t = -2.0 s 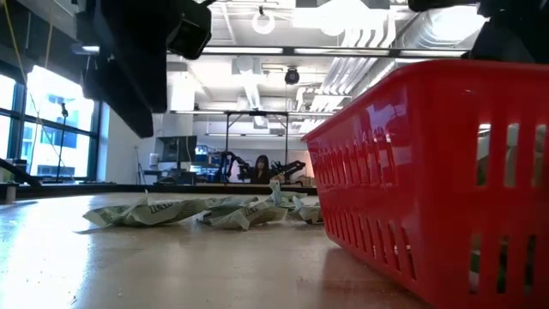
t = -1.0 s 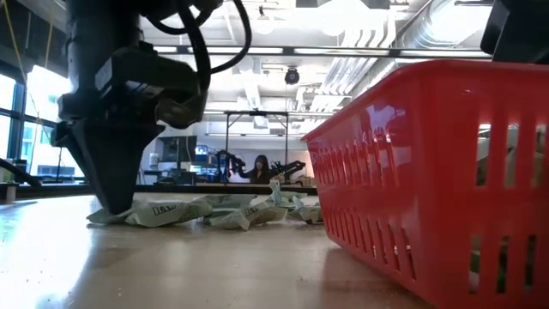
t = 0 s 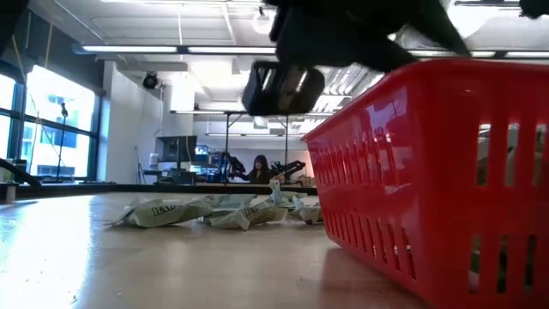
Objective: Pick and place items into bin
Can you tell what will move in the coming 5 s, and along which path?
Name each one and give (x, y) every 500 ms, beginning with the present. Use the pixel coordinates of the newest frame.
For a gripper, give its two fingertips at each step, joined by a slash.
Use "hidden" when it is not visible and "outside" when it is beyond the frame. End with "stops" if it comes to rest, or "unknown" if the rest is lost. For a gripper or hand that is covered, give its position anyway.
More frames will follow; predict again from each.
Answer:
pale green snack packet: (140, 213) (140, 213) (140, 213) (140, 213) (140, 213) (141, 212) (142, 212) (169, 203) hidden hidden hidden
pale green snack packet: (248, 215) (248, 215) (248, 215) (248, 215) (248, 215) (248, 215) (248, 215) (248, 215) (264, 215) (276, 216) (276, 216)
pale green snack packet: (228, 203) (228, 203) (228, 203) (228, 203) (228, 203) (228, 203) (228, 203) (231, 203) (251, 205) (263, 207) (263, 207)
robot's left gripper: (439, 75)/(468, 41) (211, 47)/outside (137, 106)/(143, 88) (101, 141)/(106, 119) (96, 149)/(95, 116) (89, 183)/(103, 157) (123, 225)/(161, 199) (149, 230)/(155, 228) (328, 14)/(328, 14) (469, 45)/(479, 32) (224, 84)/(239, 29)
robot's right gripper: outside/(532, 30) (485, 109)/(458, 124) (390, 195)/(373, 192) (372, 225)/(358, 220) (394, 237)/(394, 236) (472, 56)/(471, 58) outside outside outside outside outside

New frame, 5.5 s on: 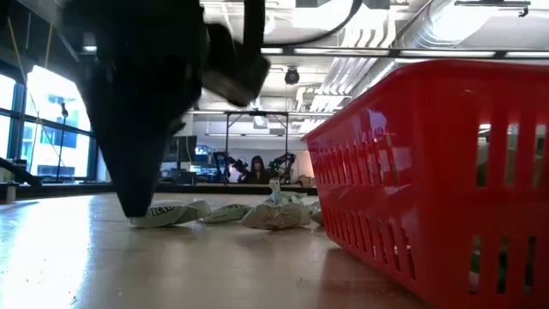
pale green snack packet: (168, 214) (163, 215) (196, 89) hidden hidden hidden hidden hidden hidden hidden hidden
robot's left gripper: (147, 203)/(144, 211) (177, 219)/(183, 225) (230, 116)/(231, 114) outside (337, 47)/outside (218, 182)/(222, 181) (231, 210)/(233, 210) (279, 139)/(280, 137) (453, 32)/outside (237, 90)/(246, 59) (136, 112)/(128, 82)
robot's right gripper: outside outside outside outside outside outside outside outside outside outside/(543, 72) (382, 122)/(380, 133)

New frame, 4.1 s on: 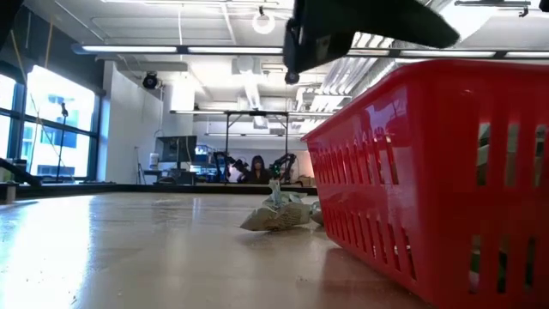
pale green snack packet: (276, 216) (276, 216) (276, 216) (276, 216) (276, 216) (276, 216) (276, 216) (276, 218) (251, 210) hidden hidden
robot's left gripper: (447, 42)/outside (213, 106)/(214, 82) (129, 115)/(125, 84) (138, 136)/(140, 118) (160, 135)/(161, 114) (207, 146)/(225, 98) (243, 207)/(281, 180) (251, 226)/(293, 208) (225, 237)/(228, 238) (373, 21)/(373, 19) (473, 44)/outside
robot's right gripper: outside (502, 57)/(496, 84) (370, 137)/(366, 147) (336, 225)/(341, 226) (360, 211)/(360, 212) (493, 50)/(492, 51) outside/(520, 105) outside/(513, 125) (547, 96)/(511, 129) outside outside

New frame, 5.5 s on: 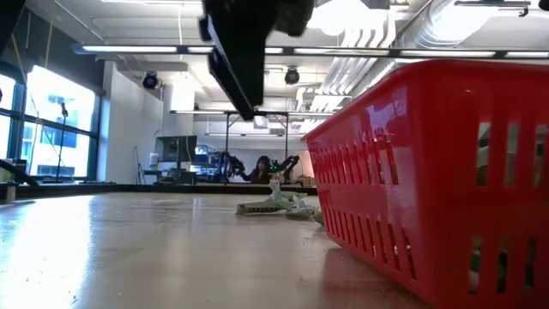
pale green snack packet: (263, 207) (263, 207) (248, 194) (236, 183) hidden hidden hidden hidden hidden hidden hidden
pale green snack packet: (293, 198) (293, 198) (293, 198) (293, 198) (293, 198) (293, 198) (293, 198) (293, 198) (293, 198) (301, 198) (305, 197)
robot's left gripper: (249, 117)/(258, 102) (266, 183)/(266, 181) (263, 214)/(262, 216) (267, 143)/(268, 142) (512, 41)/(519, 32) (344, 23)/outside (187, 52)/(198, 13) (156, 73)/(164, 45) (172, 72)/(179, 44) stops
robot's right gripper: outside (547, 64)/(530, 85) (524, 77)/(514, 93) outside outside outside/(526, 86) (327, 113)/(336, 123) (285, 176)/(305, 185) (260, 182)/(273, 187) (305, 213)/(315, 212) (334, 179)/(332, 178)

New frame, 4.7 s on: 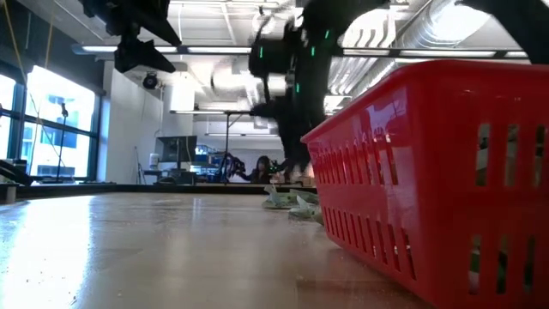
pale green snack packet: (287, 199) (287, 199) (287, 199) (287, 199) (287, 199) (287, 199) (287, 199) (287, 199) (286, 191) (287, 128) (354, 39)
robot's left gripper: (175, 71)/(181, 45) (175, 71)/(181, 45) (171, 75)/(178, 49) (192, 117)/(200, 98) (246, 173)/(261, 157) (270, 160)/(286, 144) (270, 168)/(286, 152) (280, 196)/(298, 190) (287, 202)/(293, 201) (299, 114)/(300, 114) outside
robot's right gripper: (295, 187)/(304, 187) (356, 201)/(350, 199) (356, 221)/(351, 216) (345, 165)/(345, 165) (401, 85)/(401, 86) (445, 50)/(439, 62) (507, 21)/(467, 58) outside outside outside outside

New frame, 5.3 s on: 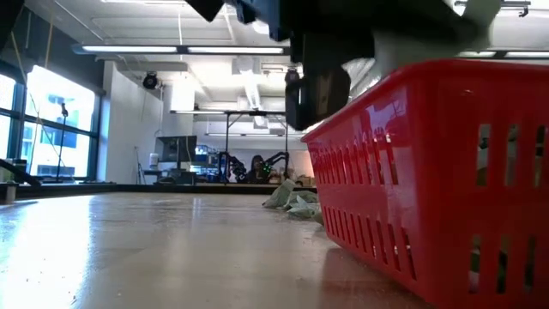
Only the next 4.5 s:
pale green snack packet: (305, 197) (305, 197) (305, 197) (305, 197) (305, 197) (306, 198) (316, 197) (365, 102) (407, 9) hidden
robot's left gripper: (463, 36)/(473, 14) (325, 88)/(352, 9) (237, 16)/outside outside outside outside outside outside (247, 99)/(257, 82) (265, 144)/(279, 129)
robot's right gripper: outside outside (431, 43)/(426, 63) (329, 97)/(330, 110) (315, 185)/(312, 181) (305, 206)/(306, 204) (320, 219)/(320, 218) (330, 134)/(330, 134) outside/(454, 2) outside/(547, 26)

